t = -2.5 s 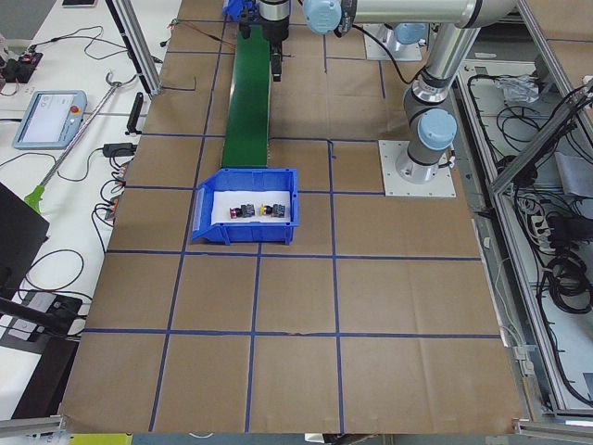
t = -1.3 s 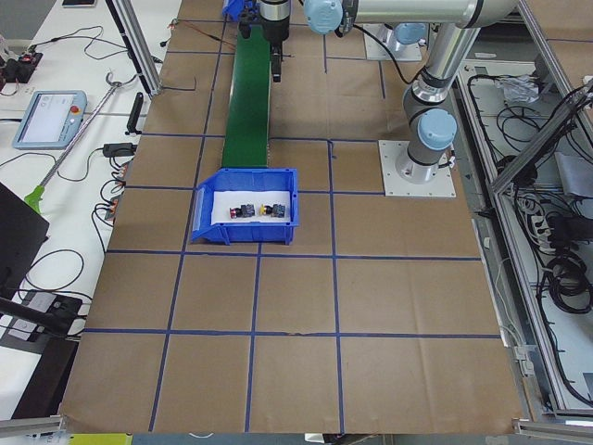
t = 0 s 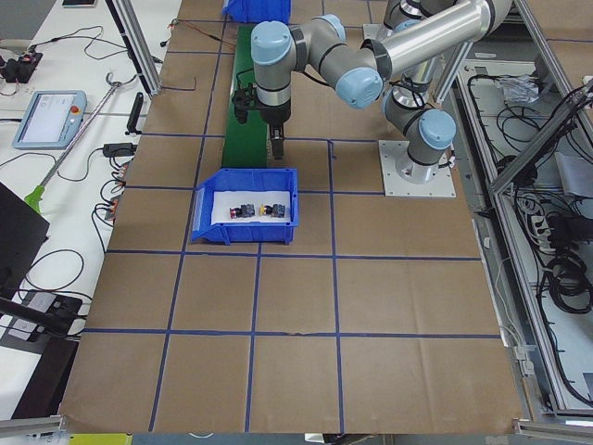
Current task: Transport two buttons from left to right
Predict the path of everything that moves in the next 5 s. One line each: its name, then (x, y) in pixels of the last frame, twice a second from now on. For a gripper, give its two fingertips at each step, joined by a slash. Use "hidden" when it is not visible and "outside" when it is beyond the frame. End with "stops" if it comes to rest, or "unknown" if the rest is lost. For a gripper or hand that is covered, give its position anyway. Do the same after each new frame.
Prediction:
yellow push button: (272, 210) (272, 210) (272, 210) (272, 210) (272, 210) (272, 210) (272, 209) (265, 200) (258, 186) (252, 164) (246, 142)
robot's left gripper: (278, 158)/(277, 133) (279, 186)/(279, 160) (274, 207)/(275, 183) (271, 214)/(273, 191) (274, 220)/(275, 197) (274, 221)/(275, 200) (273, 217)/(273, 207) (264, 214)/(264, 204) (261, 194)/(262, 183) (249, 161)/(249, 151) (247, 138)/(246, 129)

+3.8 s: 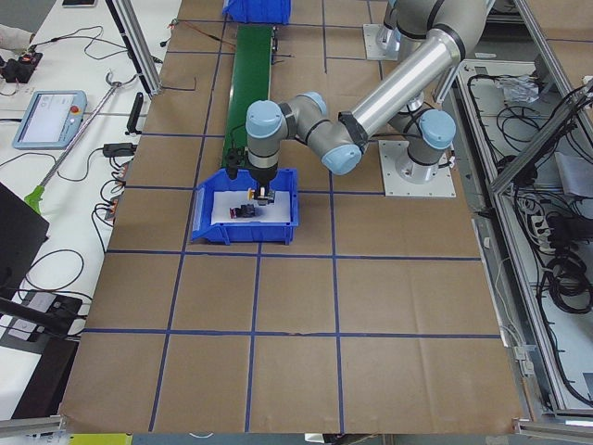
yellow push button: (261, 196) (255, 174) (249, 152) (242, 130) (243, 131) (244, 134) (244, 136) (245, 132) (245, 127) (246, 124) hidden
robot's left gripper: (262, 205)/(263, 194) (254, 178)/(255, 167) (246, 145)/(246, 135) (244, 136)/(244, 127) (247, 143)/(246, 135) (246, 147)/(246, 138) (237, 142)/(236, 123) (230, 122)/(231, 102) (228, 134)/(229, 113) (232, 172)/(233, 148) (238, 195)/(239, 170)

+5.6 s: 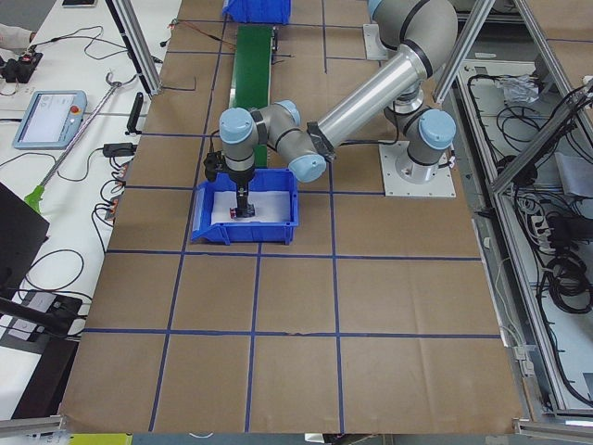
yellow push button: hidden hidden hidden (247, 100) (248, 97) (249, 94) (249, 90) (249, 86) hidden hidden hidden
red push button: (242, 211) (242, 211) (242, 211) (242, 211) (239, 209) (237, 193) (236, 167) (235, 140) (238, 130) (243, 127) (245, 136)
robot's left gripper: (244, 207)/(245, 184) (245, 215)/(246, 192) (245, 219)/(245, 197) (243, 219)/(243, 202) (240, 216)/(240, 207) (237, 201)/(238, 191) (237, 178)/(237, 168) (234, 147)/(236, 137) (237, 128)/(238, 119) (243, 133)/(245, 125) (248, 144)/(250, 135)

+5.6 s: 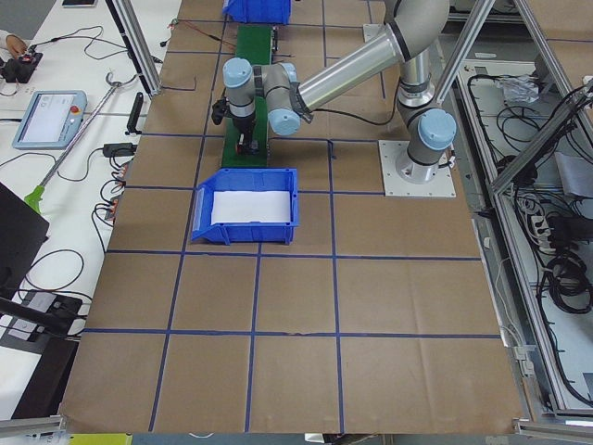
red push button: (246, 146) (245, 146) (245, 145) (245, 140) (245, 136) (245, 131) (245, 126) (245, 122) (246, 117) (246, 113) (247, 109)
robot's left gripper: (247, 152)/(250, 144) (245, 151)/(247, 144) (241, 151)/(246, 138) (236, 141)/(242, 122) (245, 117)/(248, 98) (262, 97)/(262, 78) (266, 94)/(266, 75) stops
robot's right gripper: outside (292, 6)/outside (270, 8)/outside (248, 17)/(250, 5) (245, 28)/(246, 18) (249, 45)/(251, 35) (249, 53)/(251, 42) (253, 52)/(253, 46) (254, 24)/(255, 18) outside outside

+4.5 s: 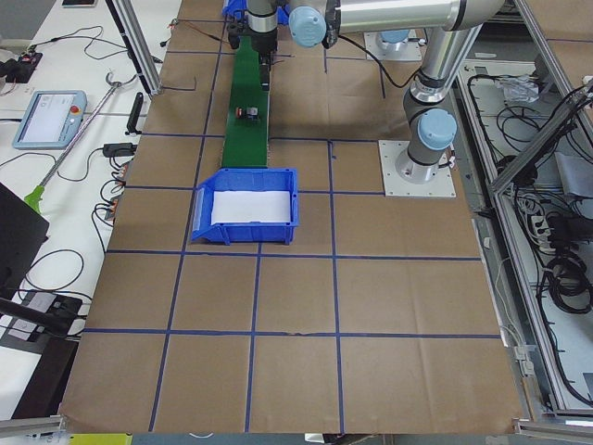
red push button: (246, 113) (247, 109) (247, 104) (248, 100) (248, 96) (248, 92) (248, 88) (249, 84) (249, 80) (250, 76) (250, 73)
robot's right gripper: outside outside outside (277, 6)/(276, 2) (277, 7)/(275, 2) outside outside outside outside outside (274, 10)/outside

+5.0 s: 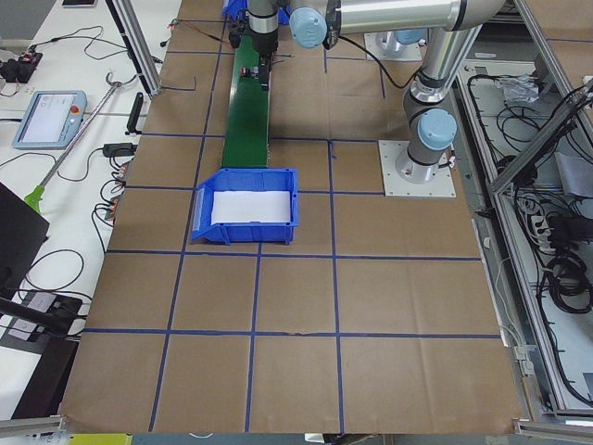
red push button: (250, 72) (251, 68) (251, 64) (251, 61) (252, 57) (252, 54) (252, 52) (252, 49) hidden hidden hidden
robot's right gripper: (273, 10)/outside (267, 16)/(271, 4) (259, 20)/(263, 10) (252, 26)/(256, 16) (249, 35)/(253, 24) (251, 42)/(254, 31) (251, 50)/(255, 39) (251, 54)/(254, 43) (252, 44)/(253, 38) outside outside

